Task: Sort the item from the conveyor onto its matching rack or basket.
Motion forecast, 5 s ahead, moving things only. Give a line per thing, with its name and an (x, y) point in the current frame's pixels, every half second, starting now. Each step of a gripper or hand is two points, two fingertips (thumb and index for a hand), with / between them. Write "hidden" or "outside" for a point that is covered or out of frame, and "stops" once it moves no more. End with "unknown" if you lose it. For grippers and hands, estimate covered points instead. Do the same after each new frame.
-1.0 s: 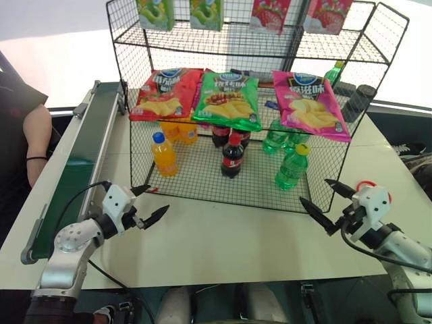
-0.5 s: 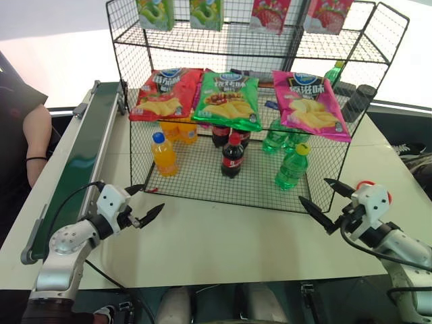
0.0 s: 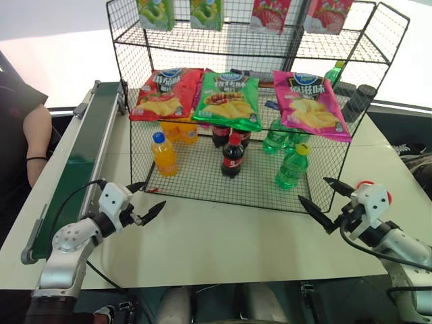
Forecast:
green soda bottle with yellow cap: (292, 168) (292, 168) (292, 168) (280, 167) (220, 159) (55, 35) (88, 65) (96, 72) (89, 88) (80, 105) (70, 127)
left gripper: (146, 182)/(167, 200) (149, 182)/(170, 200) (153, 182)/(173, 200) (155, 178)/(174, 197) (156, 178)/(175, 197) (156, 178)/(175, 196) (128, 173)/(153, 187) (70, 167)/(99, 168) (45, 177)/(77, 167) (46, 180)/(76, 170) (43, 181)/(74, 171)
right gripper: (298, 195)/(323, 178) (297, 195)/(322, 177) (296, 194)/(321, 177) (294, 192)/(319, 174) (293, 193)/(318, 175) (291, 190)/(316, 173) (279, 188)/(304, 170) (257, 191)/(277, 171) (210, 216)/(227, 186) (211, 219)/(225, 189) (210, 219)/(225, 190)
human hand: outside outside (255, 155)/(266, 166) (282, 145)/(294, 145) (207, 147)/(224, 130) outside (72, 51)/(84, 46) (67, 47)/(94, 49) outside outside outside

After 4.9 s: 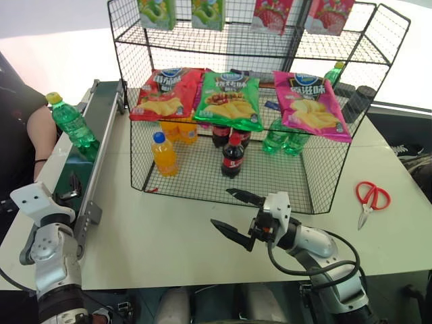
green soda bottle with yellow cap: (72, 123) (62, 146) (50, 170) (62, 148) (150, 164) (223, 182) (235, 185) (252, 176) (284, 170) (291, 167) (291, 169)
left gripper: (43, 181)/(73, 171) (45, 180)/(76, 171) (44, 180)/(73, 170) (57, 158)/(93, 150) (145, 168)/(173, 177) (219, 180)/(237, 203) (231, 183)/(243, 212) (225, 183)/(235, 213) (214, 182)/(226, 210) (213, 180)/(226, 208) (210, 179)/(224, 207)
right gripper: (210, 219)/(225, 190) (210, 219)/(225, 190) (209, 218)/(225, 189) (215, 209)/(231, 181) (215, 203)/(229, 173) (215, 199)/(229, 171) (218, 196)/(237, 176) (234, 181)/(258, 167) (269, 170)/(294, 166) (277, 163)/(303, 163) (278, 168)/(309, 165)

